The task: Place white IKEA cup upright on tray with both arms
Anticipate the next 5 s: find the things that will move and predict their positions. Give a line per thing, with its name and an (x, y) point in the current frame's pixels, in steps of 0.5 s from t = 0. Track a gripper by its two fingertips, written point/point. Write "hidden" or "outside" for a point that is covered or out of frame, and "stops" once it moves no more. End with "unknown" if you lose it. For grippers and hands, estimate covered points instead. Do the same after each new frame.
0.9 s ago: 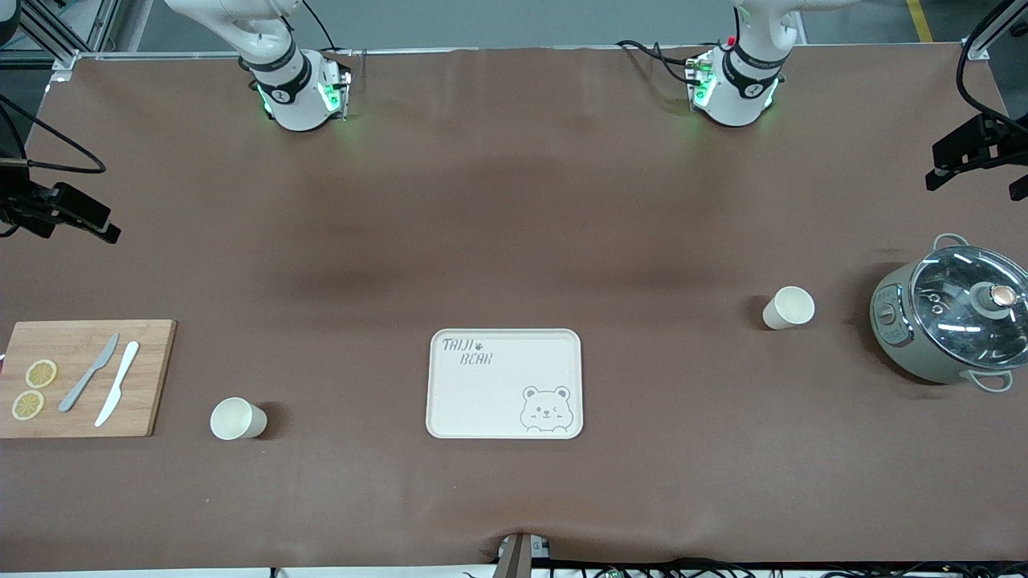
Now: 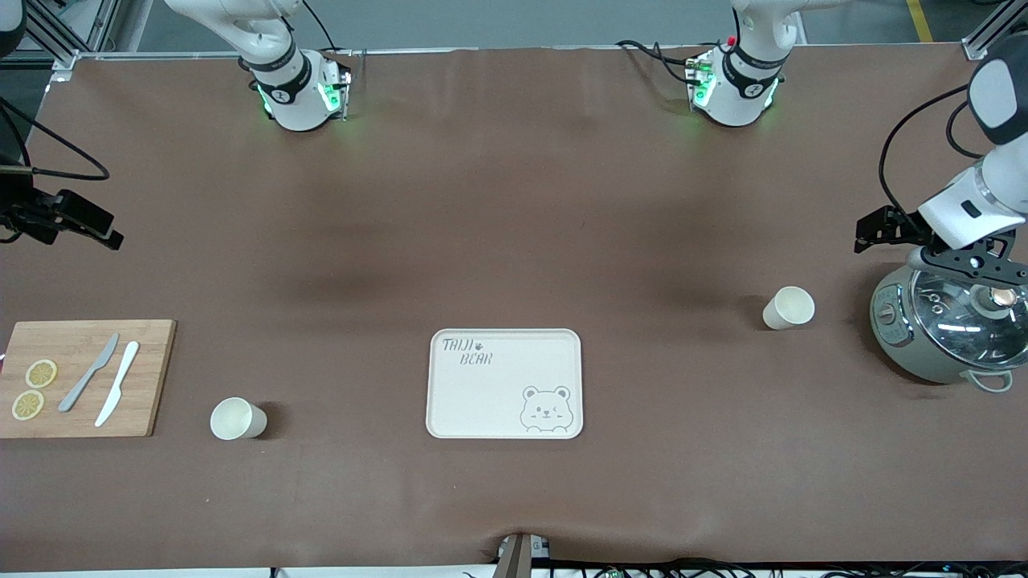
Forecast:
white cup: (238, 419) (238, 419) (238, 419) (238, 419) (238, 419) (238, 419) (238, 419) (264, 420) (292, 420) (342, 408) (398, 382)
white cup: (789, 308) (789, 308) (789, 308) (789, 308) (778, 312) (764, 318) (703, 316) (650, 328) (598, 341) (556, 350) (545, 353)
robot's left gripper: (859, 249)/(917, 263) (837, 268)/(887, 281) (805, 304)/(849, 316) (796, 311)/(836, 322) (807, 317)/(816, 320) (784, 325)/(787, 325) (714, 321)/(716, 320) (649, 321)/(652, 321) (610, 343)/(613, 343) (570, 350)/(573, 349) (559, 353)/(561, 353)
robot's right gripper: (59, 240)/(119, 244) (121, 290)/(178, 291) (165, 345)/(217, 346) (194, 398)/(242, 400) (225, 417)/(269, 419) (238, 418)/(280, 419) (253, 422)/(264, 422) (255, 426)/(256, 426) (289, 429)/(291, 429) (355, 411)/(357, 412) (410, 388)/(412, 389)

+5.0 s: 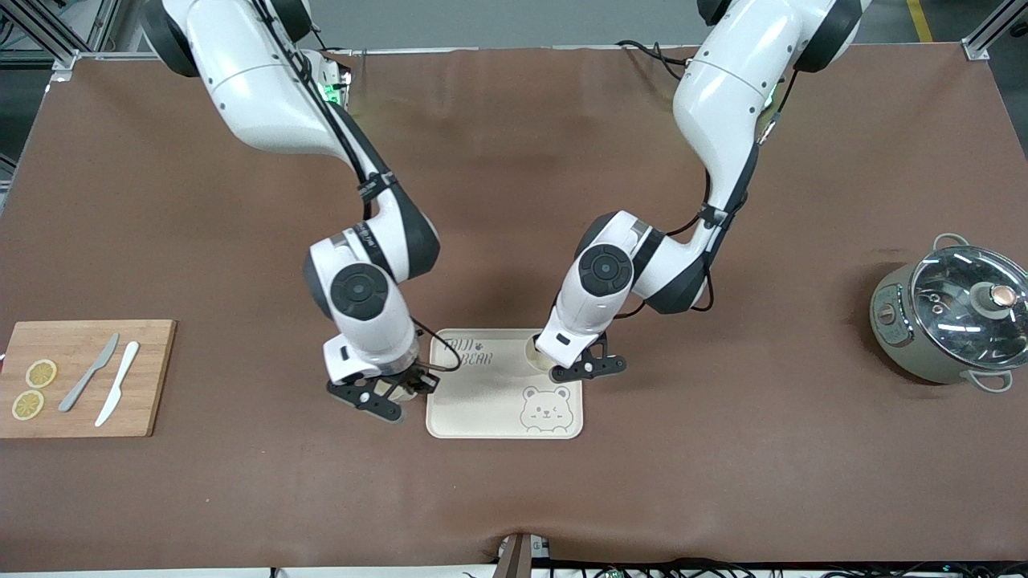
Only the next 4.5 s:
white cup: (398, 382) hidden hidden hidden hidden (450, 355) stops
robot's left gripper: (559, 353)/(561, 353) (556, 355)/(559, 355) (563, 362)/(571, 361) (613, 355)/(657, 344) (772, 318)/(835, 314) (834, 301)/(902, 308) (866, 169)/(943, 178) (851, 209)/(920, 218) (883, 211)/(951, 224) (886, 210)/(955, 223)
robot's right gripper: (409, 389)/(411, 389) (443, 376)/(444, 377) (461, 364)/(462, 365) (459, 364)/(464, 367) (440, 362)/(473, 380) (390, 375)/(430, 398) (316, 396)/(363, 413) (203, 401)/(258, 409) (115, 380)/(175, 388) (79, 328)/(140, 338)

